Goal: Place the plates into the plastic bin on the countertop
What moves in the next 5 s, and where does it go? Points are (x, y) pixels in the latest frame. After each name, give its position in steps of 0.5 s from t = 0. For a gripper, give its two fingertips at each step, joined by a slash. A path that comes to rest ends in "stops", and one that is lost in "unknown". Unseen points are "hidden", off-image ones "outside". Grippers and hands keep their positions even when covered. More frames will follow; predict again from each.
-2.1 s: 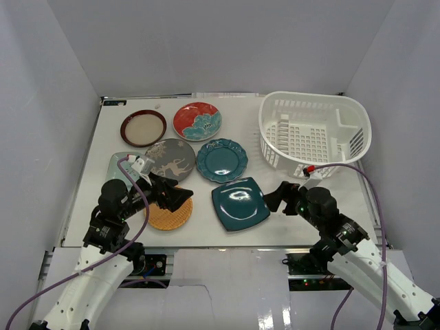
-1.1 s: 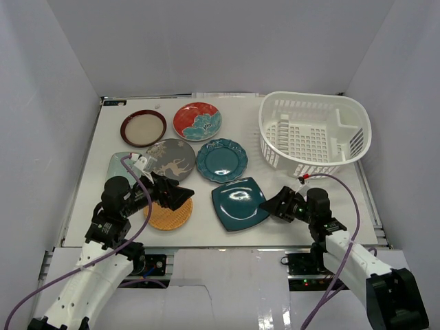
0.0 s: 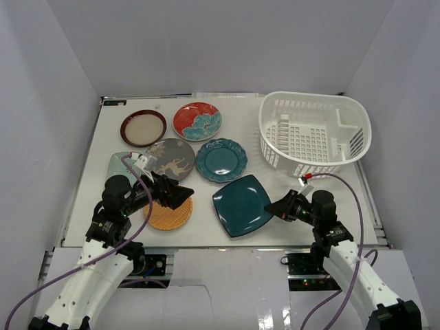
dark teal square plate: (243, 206) (245, 143) (306, 116) (303, 135) (306, 141) (307, 144) stops
orange woven plate: (168, 208) (168, 208) (168, 208) (168, 208) (168, 208) (168, 208) (168, 208) (187, 191) (252, 138) (305, 133) (304, 143)
robot's left gripper: (178, 181)/(193, 189) (178, 181)/(192, 189) (177, 181)/(192, 190) (177, 181)/(192, 190) (176, 181)/(191, 189) (175, 181)/(190, 188) (163, 179)/(181, 181) stops
robot's right gripper: (265, 207)/(265, 207) (273, 139)/(273, 139) (327, 120)/(328, 121) (321, 137)/(323, 139) (318, 123)/(335, 135) (238, 186)/(246, 188) (184, 207)/(195, 207) (200, 202)/(200, 202) (310, 116)/(311, 117) (320, 136)/(320, 136) (315, 138)/(327, 151)

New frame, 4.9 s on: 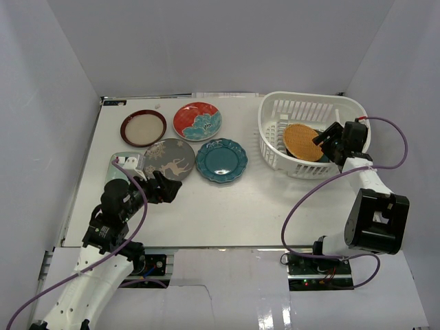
orange woven plate: (303, 142) (310, 144) (310, 144) (310, 144) (310, 144) (310, 144) (310, 144) (310, 144) (310, 145) (313, 146) hidden
teal scalloped round plate: (222, 160) (222, 160) (222, 160) (222, 160) (224, 162) (234, 180) (272, 129) (312, 108) (311, 128) (311, 138) (313, 144)
robot's left gripper: (162, 180)/(180, 182) (162, 180)/(180, 182) (151, 176)/(172, 175) stops
robot's right gripper: (315, 139)/(326, 151) (264, 142)/(280, 148) (217, 181)/(229, 187) (232, 174)/(238, 182) (232, 173)/(232, 174) (252, 194)/(253, 195) (275, 136)/(275, 137) (329, 121)/(329, 122) (327, 138)/(327, 139) (325, 137)/(332, 149) (333, 133)/(346, 150)

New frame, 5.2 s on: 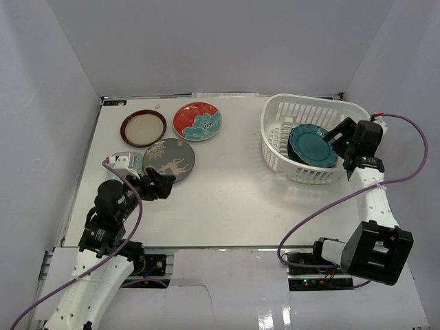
grey reindeer plate: (169, 161) (169, 161) (169, 161) (180, 163) (232, 151) (318, 123) (318, 141) (321, 147) (318, 147) stops
robot's left gripper: (154, 175)/(174, 176) (145, 172)/(166, 170) (145, 170)/(166, 167) (146, 170)/(167, 167) (146, 169)/(167, 168) (146, 169)/(167, 169) (146, 169)/(167, 169) (157, 165)/(176, 162) (172, 161)/(188, 152) (169, 157)/(184, 145) (176, 151)/(185, 139)
robot's right gripper: (325, 134)/(339, 147) (210, 162)/(222, 162) (188, 166)/(197, 170) (198, 170)/(198, 170) (254, 140)/(254, 140) (336, 137)/(336, 137) (334, 145)/(337, 151) (340, 140)/(354, 157) (325, 145)/(339, 157) (320, 136)/(335, 150) (310, 144)/(312, 146)

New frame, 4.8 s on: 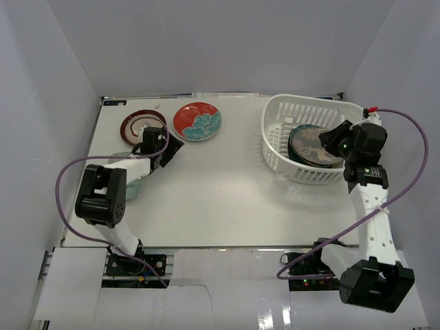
red plate with teal flower: (197, 122) (199, 121) (198, 130) (203, 140) (215, 158) (231, 157) (308, 122) (321, 142) (320, 147) (317, 144) (317, 142)
robot's left gripper: (172, 155)/(182, 143) (183, 137)/(188, 129) (184, 136)/(184, 136) (178, 156)/(178, 156) (189, 164)/(189, 164) (189, 163)/(196, 163) (184, 187)/(197, 193) (184, 188)/(198, 195) (182, 187)/(197, 194) (179, 175)/(196, 177) (156, 134)/(172, 125)
robot's right gripper: (321, 135)/(324, 137) (293, 152)/(296, 153) (285, 156)/(292, 157) (250, 167)/(263, 166) (238, 163)/(252, 163) (247, 151)/(247, 151) (333, 129)/(334, 129) (339, 153)/(340, 154) (337, 141)/(350, 159) (344, 144)/(354, 154) (251, 166)/(255, 166)

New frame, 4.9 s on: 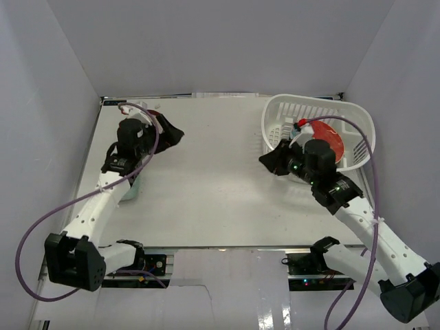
brown-rimmed beige plate: (144, 128) (144, 128) (144, 128) (146, 127) (157, 124) (186, 128) (198, 134) (223, 137) (266, 139) (309, 141) (320, 141)
robot's left gripper: (164, 139)/(181, 132) (116, 137)/(125, 123) (114, 134)/(121, 125) (128, 134)/(128, 134) (141, 129)/(141, 129) (168, 129)/(168, 129) (175, 139)/(175, 139) (176, 151)/(184, 149) (182, 182)/(194, 188) (181, 185)/(195, 191) (180, 185)/(194, 190)
robot's right gripper: (260, 157)/(262, 157) (230, 200)/(240, 195) (231, 197)/(241, 192) (224, 195)/(235, 191) (216, 182)/(233, 175) (219, 132)/(239, 129) (219, 135)/(234, 134) (248, 134)/(250, 134) (333, 141)/(334, 142) (334, 146)/(337, 152) (340, 133)/(353, 150)

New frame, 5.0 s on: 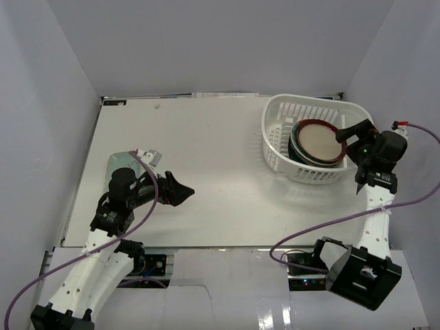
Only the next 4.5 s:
mint green rectangular plate: (122, 177) (122, 177) (122, 177) (123, 178) (145, 190) (172, 193) (234, 157) (308, 117) (322, 137) (324, 139)
robot's left gripper: (179, 184)/(194, 190) (147, 141)/(167, 146) (142, 139)/(162, 142) (145, 147)/(164, 149) (145, 152)/(165, 153) (150, 158)/(170, 159) (146, 165)/(168, 166) (154, 175)/(174, 177) stops
robot's right gripper: (337, 131)/(351, 148) (203, 172)/(219, 170) (138, 192)/(153, 187) (139, 188)/(144, 187) (185, 192)/(185, 191) (196, 197)/(198, 197) (233, 170)/(234, 170) (338, 134)/(338, 134) (330, 146)/(337, 155) (340, 134)/(354, 151)

